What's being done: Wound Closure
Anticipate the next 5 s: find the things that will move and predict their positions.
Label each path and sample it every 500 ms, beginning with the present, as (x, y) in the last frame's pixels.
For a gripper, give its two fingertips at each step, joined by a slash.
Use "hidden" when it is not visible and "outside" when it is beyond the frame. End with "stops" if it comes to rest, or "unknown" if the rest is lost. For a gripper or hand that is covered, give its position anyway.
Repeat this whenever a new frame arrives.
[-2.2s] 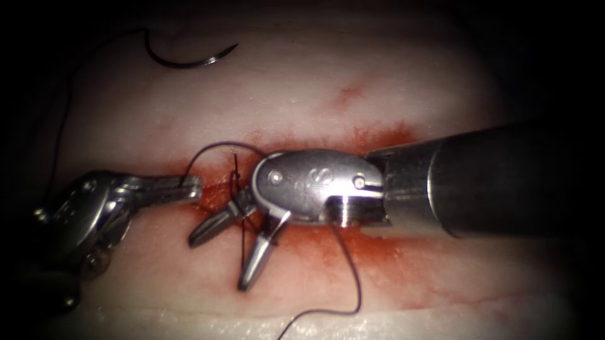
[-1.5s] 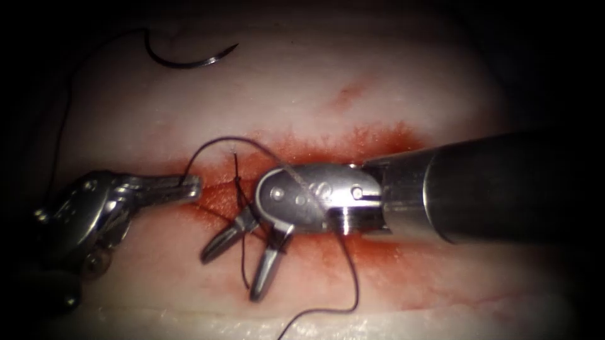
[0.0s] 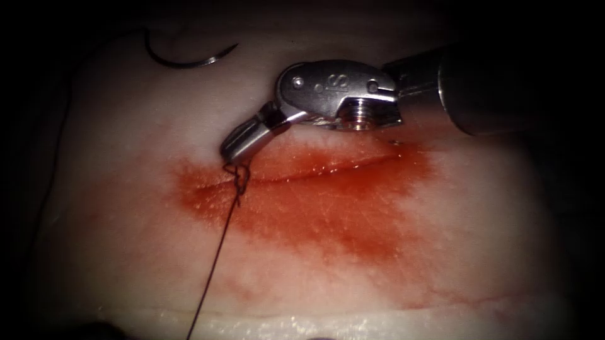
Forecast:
long black suture thread: (214, 260) (231, 246) (237, 241) (238, 241) (235, 237) (233, 236) (276, 212) (317, 185) (318, 182) (306, 187) (296, 190)
short black suture tail: (232, 159) (234, 132) (229, 122) (223, 126) (229, 120) (236, 115) (237, 115) (237, 115) (238, 115) (242, 114) (246, 114)
left gripper: outside outside outside outside outside outside (263, 190)/(259, 209) (264, 98)/(262, 114) (250, 88)/(249, 102) (235, 118)/(233, 131) (226, 150)/(224, 161)
right gripper: (223, 153)/(231, 162) (213, 135)/(221, 144) (206, 124)/(213, 133) (200, 128)/(206, 137) (206, 102)/(217, 131) (236, 51)/(250, 113) (238, 98)/(241, 129) (190, 156)/(190, 168) (164, 166)/(164, 177) (170, 152)/(169, 163) (184, 132)/(182, 143)

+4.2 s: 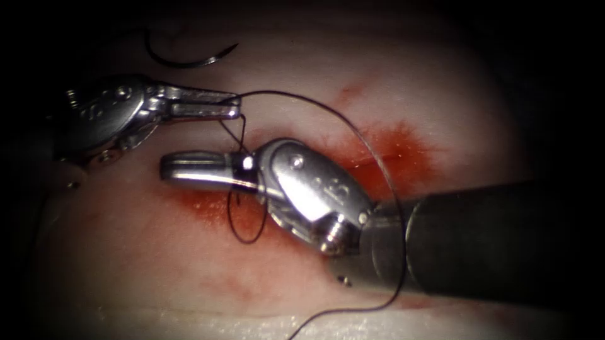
long black suture thread: (312, 184) (302, 188) (292, 192) (295, 196) (304, 198) (310, 192) (308, 189) (300, 162) (295, 143) (293, 132) (300, 136)
short black suture tail: (239, 114) (243, 114) (248, 113) (250, 113) (250, 113) (250, 114) (247, 112) (247, 127) (242, 156) (239, 169) (244, 173)
left gripper: (240, 99)/(239, 112) (231, 131)/(230, 143) (222, 162)/(220, 174) (230, 176)/(228, 188) (246, 175)/(244, 188) (255, 167)/(253, 178) (247, 166)/(245, 178) (225, 92)/(225, 104) (238, 24)/(239, 32) outside (265, 0)/(265, 4)
right gripper: (162, 163)/(162, 175) (176, 144)/(175, 155) (190, 124)/(188, 135) (211, 114)/(203, 134) (237, 108)/(215, 138) (259, 97)/(224, 126) (234, 103)/(221, 114) (229, 119)/(222, 127) (226, 147)/(218, 156) (225, 160)/(217, 168) (237, 163)/(230, 171)

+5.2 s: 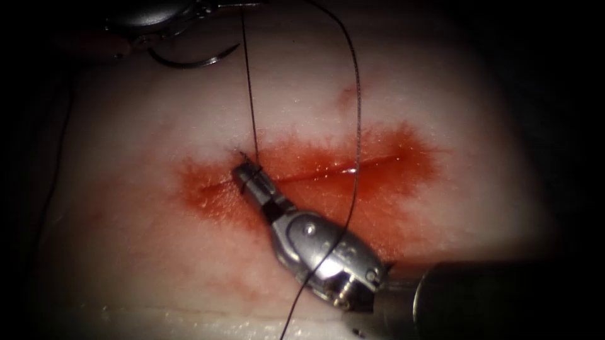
long black suture thread: (302, 137) (298, 139) (293, 141) (286, 142) (280, 142) (279, 142) (284, 142) (292, 142) (299, 143) (306, 146) (345, 150)
short black suture tail: (246, 175) (244, 194) (243, 213) (240, 223) (242, 221) (250, 216) stops
right gripper: (242, 164)/(234, 172) (237, 185)/(230, 193) (232, 205)/(225, 214) (220, 216)/(214, 225) (229, 215)/(212, 246) (276, 190)/(243, 253) (278, 147)/(246, 205) (232, 133)/(200, 185) (205, 127)/(181, 165) (180, 122)/(172, 135) (303, 123)/(283, 170)

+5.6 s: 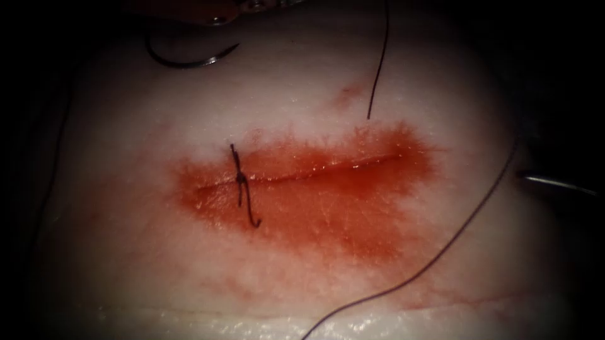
long black suture thread: (444, 175) (454, 184) (473, 179) stops
short black suture tail: (251, 212) (251, 212) (251, 212) (251, 212) (251, 212) (251, 212) (251, 211) (246, 204) (227, 176) (214, 173) (217, 170)
left gripper: outside (449, 5)/(449, 17) (373, 0)/(380, 13) (238, 76)/(254, 178) (249, 179)/(257, 246) (258, 189)/(266, 242) (264, 199)/(270, 235) (255, 202)/(256, 212) (237, 174)/(237, 186) (223, 171)/(223, 182) (224, 174)/(224, 186)
right gripper: (544, 118)/(520, 175) outside (581, 66)/(550, 128) (399, 89)/(379, 177) (361, 141)/(344, 218) (360, 145)/(343, 221) (357, 150)/(341, 224) (334, 160)/(319, 231) (246, 170)/(237, 237) (192, 148)/(182, 212) (179, 147)/(170, 202)

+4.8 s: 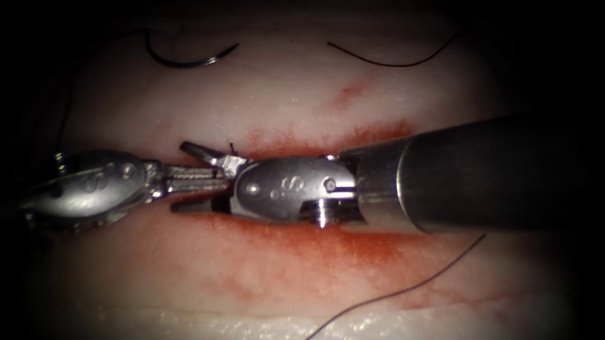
short black suture tail: (216, 172) (218, 167) (196, 151) (173, 135) (154, 134) (147, 138) stops
left gripper: (224, 173)/(224, 184) (225, 177)/(225, 189) (203, 155)/(204, 167) (182, 134)/(182, 146) (163, 134)/(164, 144) (154, 127)/(160, 174) (146, 80)/(161, 159) (163, 46)/(182, 121) (199, 33)/(218, 91) (221, 30)/(238, 73) (223, 43)/(234, 71)
right gripper: (181, 145)/(171, 207) (176, 149)/(169, 194) (256, 139)/(246, 197) (337, 130)/(324, 201) (390, 122)/(375, 199) (428, 114)/(411, 193) (434, 109)/(414, 191) (415, 102)/(395, 185) (397, 90)/(376, 174) (386, 84)/(365, 169) (385, 85)/(364, 170)

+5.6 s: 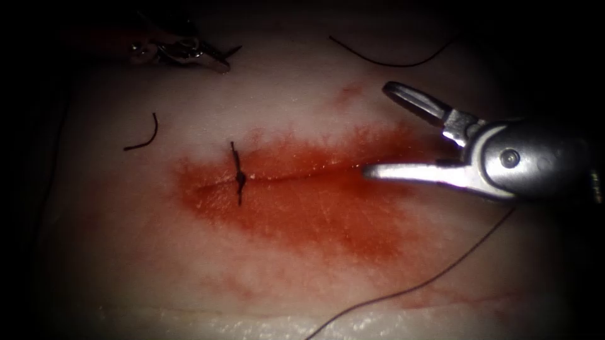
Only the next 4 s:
curved suture needle: (189, 58) (200, 58) (223, 84) (245, 136) (277, 163) (318, 175) (351, 185) (352, 188) (354, 191)
long black suture thread: (473, 178) (473, 178) (460, 175) (424, 170) (411, 171) (403, 173) (397, 175) stops
left gripper: (225, 59)/(229, 69) (238, 60)/(239, 73) (266, 99)/(266, 118) (297, 170)/(296, 192) (328, 205)/(327, 227) (363, 223)/(361, 244) (392, 238)/(389, 258) (394, 242)/(390, 263) (396, 247)/(392, 267)
right gripper: (385, 87)/(363, 171) (396, 90)/(383, 169) (397, 95)/(387, 160) (425, 103)/(423, 148) (419, 115)/(427, 154) (381, 128)/(397, 166) (348, 140)/(368, 174) (333, 144)/(347, 168) (319, 148)/(325, 162)

